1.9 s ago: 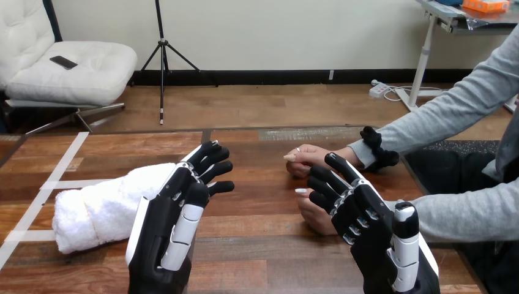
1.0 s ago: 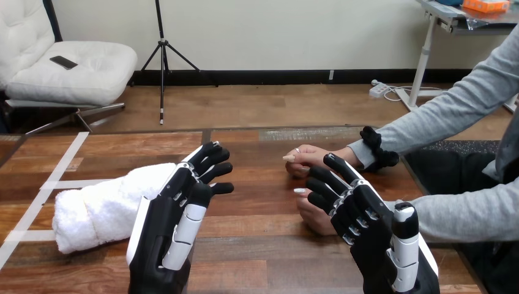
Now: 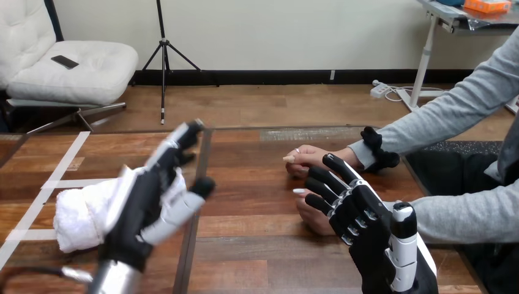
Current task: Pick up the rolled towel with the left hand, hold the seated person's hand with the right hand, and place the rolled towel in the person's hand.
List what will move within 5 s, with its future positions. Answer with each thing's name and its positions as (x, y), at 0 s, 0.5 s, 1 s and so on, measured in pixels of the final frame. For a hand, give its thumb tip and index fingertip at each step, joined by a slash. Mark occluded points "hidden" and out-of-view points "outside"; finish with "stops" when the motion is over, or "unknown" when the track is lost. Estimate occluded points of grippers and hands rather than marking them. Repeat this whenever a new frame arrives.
left robot hand: (209, 182)/(200, 123) (214, 160)/(184, 93) (217, 152)/(173, 78) (216, 152)/(173, 80) (218, 157)/(177, 87) (215, 164)/(178, 98) (209, 171)/(174, 109) (204, 178)/(170, 120) (200, 183)/(166, 126) (198, 188)/(163, 131) (200, 193)/(165, 138)
right robot hand: (402, 205)/(324, 157) (401, 202)/(323, 154) (401, 200)/(322, 151) (401, 197)/(321, 150) (400, 196)/(321, 149) (399, 195)/(321, 148) (398, 194)/(320, 147) (397, 193)/(319, 146) (400, 194)/(319, 146) stops

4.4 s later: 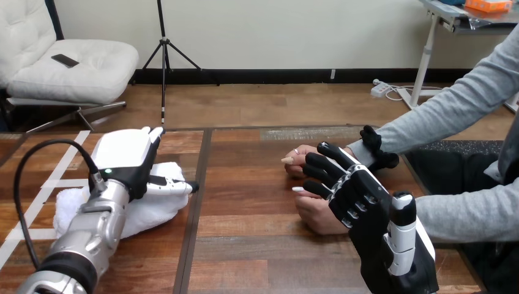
left robot hand: (198, 187)/(162, 130) (200, 192)/(164, 137) (202, 197)/(167, 144) (204, 201)/(169, 151) (201, 205)/(169, 156) (199, 210)/(169, 162) (190, 214)/(165, 164) (181, 219)/(162, 166) (174, 223)/(158, 168) stops

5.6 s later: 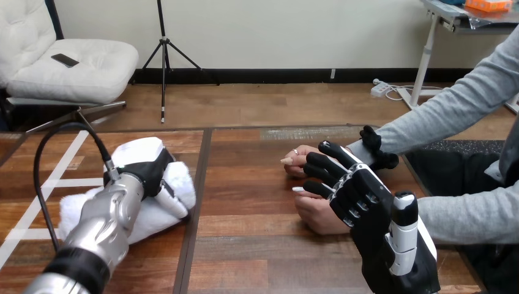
rolled white towel: (128, 208) (148, 210) (157, 210) (167, 208) (173, 193) (169, 179) (167, 185) (169, 193) (171, 194) stops
left robot hand: (188, 218)/(172, 162) (211, 209)/(187, 158) (219, 198)/(187, 149) (224, 189)/(185, 141) (223, 171)/(174, 123) (218, 156)/(175, 107) (216, 162)/(171, 111) (219, 172)/(176, 121) (220, 174)/(178, 123) stops
right robot hand: (405, 193)/(319, 145) (404, 193)/(319, 145) (403, 197)/(319, 149) (402, 202)/(321, 156) (401, 202)/(322, 157) (400, 202)/(325, 155) (392, 198)/(327, 157) (377, 183)/(328, 155) (380, 174)/(333, 144) (384, 165)/(337, 133) (371, 161)/(338, 137)

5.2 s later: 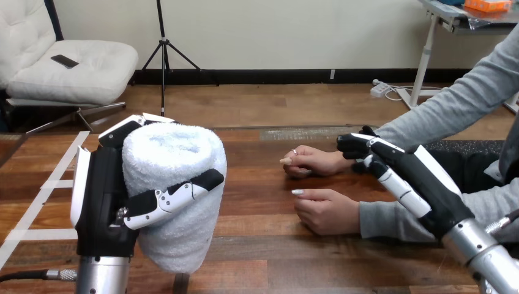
rolled white towel: (174, 195) (173, 196) (169, 195) (160, 195) (159, 197) (159, 197) (160, 196) (161, 196) (158, 195) (154, 195) (153, 195)
left robot hand: (223, 175)/(181, 124) (221, 175)/(180, 125) (217, 173)/(176, 123) (208, 171)/(167, 123) (208, 174)/(165, 125) (208, 174)/(165, 125) (209, 174)/(167, 124) (209, 174)/(167, 124) (206, 173)/(164, 124) (203, 172)/(160, 124) (202, 173)/(160, 123)
right robot hand: (367, 160)/(338, 139) (357, 169)/(343, 151) (349, 188)/(345, 162) (343, 209)/(347, 162) (345, 222)/(349, 166) (350, 235)/(349, 175) (355, 239)/(349, 177) (359, 240)/(350, 179) (362, 241)/(352, 181) (364, 242)/(353, 183) (367, 243)/(356, 185)
person's left hand: (292, 192)/(295, 202) (291, 193)/(294, 204) (291, 193)/(294, 204) (292, 192)/(295, 203) (294, 192)/(297, 202) (294, 190)/(298, 201) (294, 191)/(298, 202) (292, 189)/(296, 200) (288, 190)/(292, 201) (283, 192)/(289, 202) (277, 196)/(285, 205)

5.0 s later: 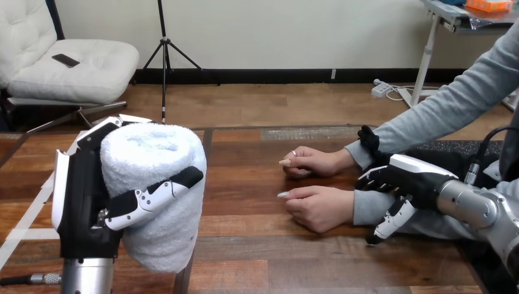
right robot hand: (367, 243)/(356, 185) (373, 242)/(362, 186) (376, 241)/(367, 187) (377, 240)/(370, 187) (375, 237)/(372, 186) (368, 230)/(370, 185) (362, 224)/(369, 185) (358, 216)/(367, 183) (355, 213)/(367, 181) stops
person's left hand: (277, 196)/(285, 205) (275, 198)/(284, 206) (274, 200)/(283, 208) (273, 201)/(282, 208) (273, 200)/(282, 207) (273, 195)/(281, 203) (273, 190)/(280, 199) (272, 185)/(278, 194) (271, 180)/(277, 191) stops

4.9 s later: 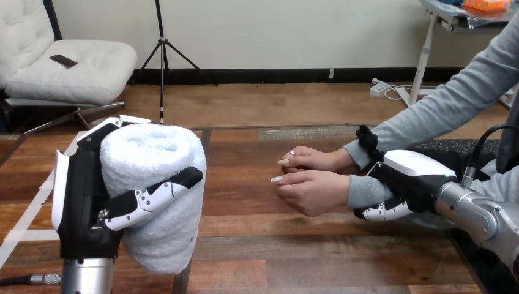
rolled white towel: (153, 196) (153, 196) (154, 196) (158, 190) (167, 180) (177, 167) (183, 156) (185, 150) (184, 150) (186, 154) (187, 157)
left robot hand: (202, 173)/(160, 123) (202, 173)/(160, 123) (202, 173)/(160, 124) (205, 167)/(163, 119) (211, 156)/(172, 109) (220, 143)/(183, 97) (225, 133)/(189, 87) (227, 127)/(191, 81) (227, 126)/(191, 82) (227, 129)/(192, 86) (227, 130)/(194, 89)
right robot hand: (354, 213)/(366, 181) (354, 214)/(366, 182) (354, 214)/(366, 182) (354, 214)/(366, 181) (353, 212)/(364, 179) (351, 210)/(361, 176) (348, 208)/(358, 174) (345, 205)/(355, 171) (343, 204)/(354, 170) stops
person's left hand: (271, 180)/(276, 191) (271, 181)/(276, 192) (270, 181)/(275, 193) (270, 179)/(273, 190) (269, 175)/(268, 184) (267, 171)/(261, 180) (264, 167)/(254, 179) (261, 163)/(249, 180) (259, 160)/(243, 184) (257, 161)/(240, 190) (257, 162)/(240, 193)

